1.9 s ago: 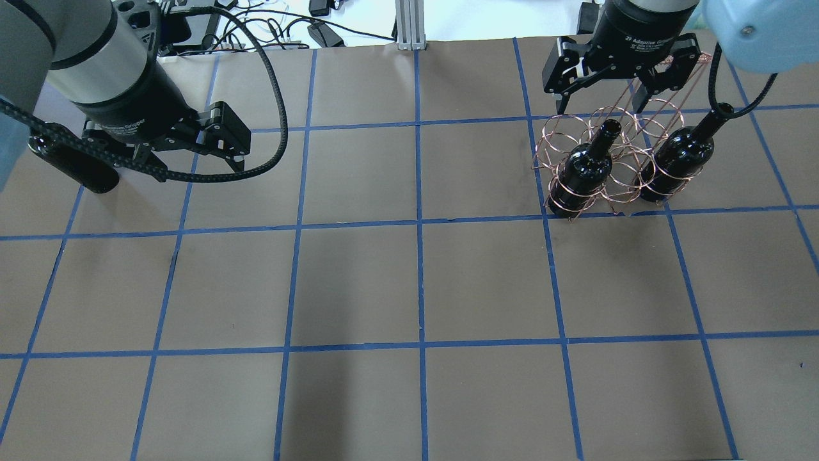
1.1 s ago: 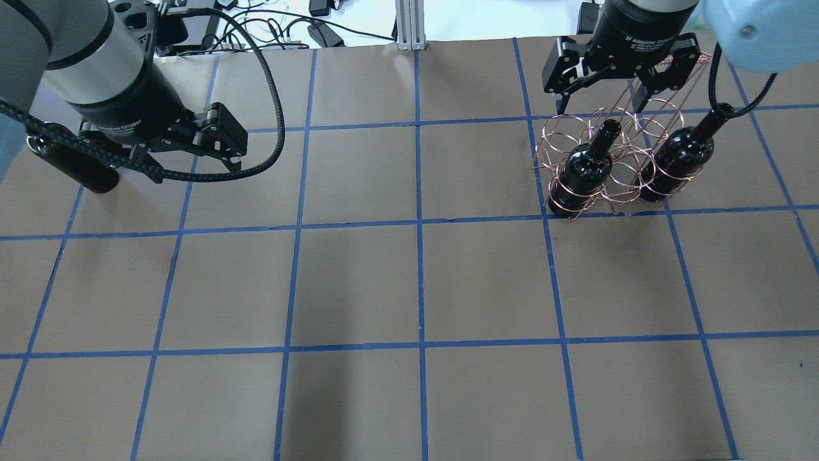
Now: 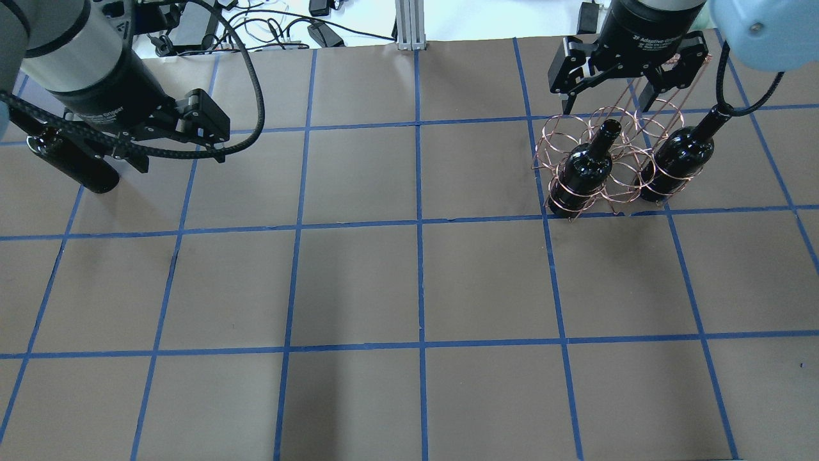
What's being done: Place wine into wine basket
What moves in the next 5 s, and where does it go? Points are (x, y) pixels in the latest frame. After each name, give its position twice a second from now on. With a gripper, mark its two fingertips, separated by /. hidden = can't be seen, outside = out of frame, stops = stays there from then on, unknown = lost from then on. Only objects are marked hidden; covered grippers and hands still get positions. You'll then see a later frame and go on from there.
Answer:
dark wine bottle: (68, 154) (68, 154) (68, 154) (68, 154) (68, 154) (68, 154) (68, 154) (68, 154) (73, 151) (99, 138) (126, 125)
robot's left gripper: (146, 166)/(216, 157) (33, 138)/(101, 131) outside/(28, 111) outside/(16, 112) outside/(22, 117) outside/(35, 112) (2, 115)/(41, 114) (9, 120)/(42, 119) (20, 123)/(38, 123) (20, 114)/(36, 114) (69, 85)/(87, 86)

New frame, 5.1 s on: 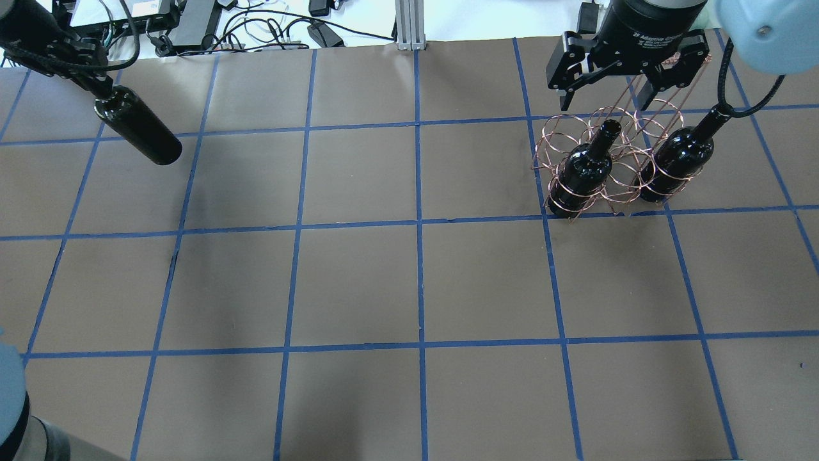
dark wine bottle: (133, 122) (218, 153) (267, 189) (287, 213) (292, 226) (293, 237) (294, 245) stops
robot's left gripper: (93, 86)/(111, 86) (184, 120)/(202, 119) (239, 156)/(258, 155) (255, 188)/(274, 188) (265, 200)/(284, 200) (265, 209)/(284, 209) (266, 215)/(284, 216) (266, 215)/(286, 216) (236, 204)/(292, 205) (157, 153)/(222, 147) (26, 131)/(99, 127)
robot's right gripper: (565, 107)/(637, 107) (565, 107)/(637, 107) (565, 107)/(637, 106) (566, 106)/(638, 105) (566, 106)/(638, 106) (566, 107)/(638, 106) (566, 105)/(638, 105) (560, 98)/(632, 98) (528, 105)/(599, 107) (464, 115)/(533, 121) (359, 142)/(424, 153)

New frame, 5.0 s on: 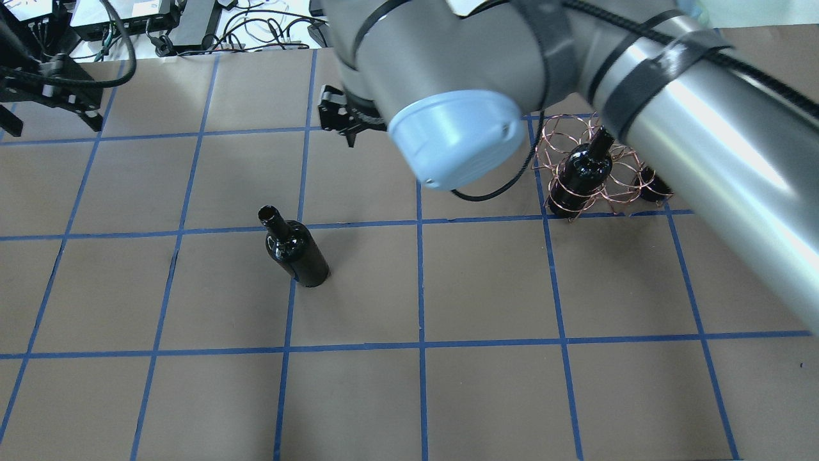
dark wine bottle: (296, 250) hidden hidden (296, 250) (296, 250) (296, 250) (296, 250) (296, 250) hidden (398, 225) (569, 205)
robot's left gripper: (24, 131)/(98, 127) outside/(36, 145) outside/(32, 151) outside/(30, 154) outside/(29, 155) outside/(29, 155) outside/(30, 155) outside/(31, 154) outside/(30, 155) outside/(50, 146) (42, 141)/(113, 131)
robot's right gripper: (358, 142)/(423, 154) (267, 199)/(331, 213) (234, 228)/(297, 242) (237, 235)/(297, 247) (240, 230)/(298, 243) (248, 227)/(304, 239) (259, 229)/(293, 235) (265, 231)/(286, 234) (266, 224)/(287, 228) (372, 191)/(397, 193) (560, 154)/(591, 151)

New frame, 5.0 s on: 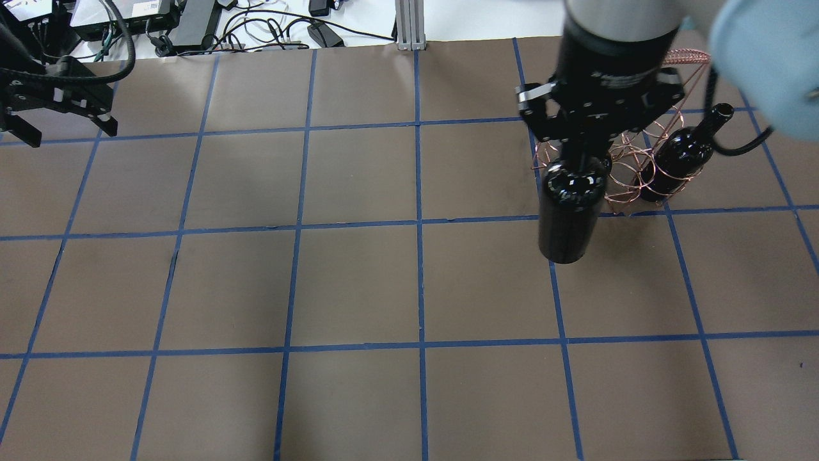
dark wine bottle: (571, 205) (653, 184) (729, 163) (706, 130) (683, 114) (659, 110) (654, 115) (654, 123) (653, 123) (651, 126) (649, 131)
robot's left gripper: (42, 141)/(113, 131) (99, 160)/(170, 148) (114, 186)/(185, 173) (128, 193)/(199, 179) stops
robot's right gripper: (562, 154)/(592, 151) (687, 133)/(717, 126) (754, 105)/(782, 98) (734, 77)/(760, 71) (705, 65)/(729, 60) (673, 61)/(695, 56) (668, 71)/(690, 65) (668, 80)/(688, 73) (667, 81)/(687, 74) (664, 82)/(684, 75) (660, 85)/(679, 79)

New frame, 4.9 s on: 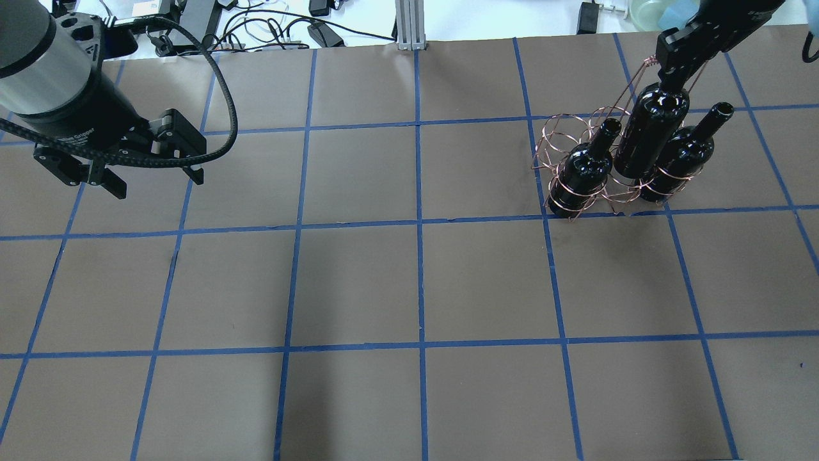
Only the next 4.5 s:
dark wine bottle: (651, 128) (644, 141) (636, 154) (633, 162) stops
robot's right gripper: (662, 81)/(682, 75) (654, 96)/(673, 90) (644, 113)/(662, 107) (638, 125)/(656, 120) (641, 132)/(658, 127) (639, 113)/(685, 103) (599, 85)/(666, 81) (516, 118)/(587, 120) (538, 119)/(608, 120) (543, 120)/(613, 119)

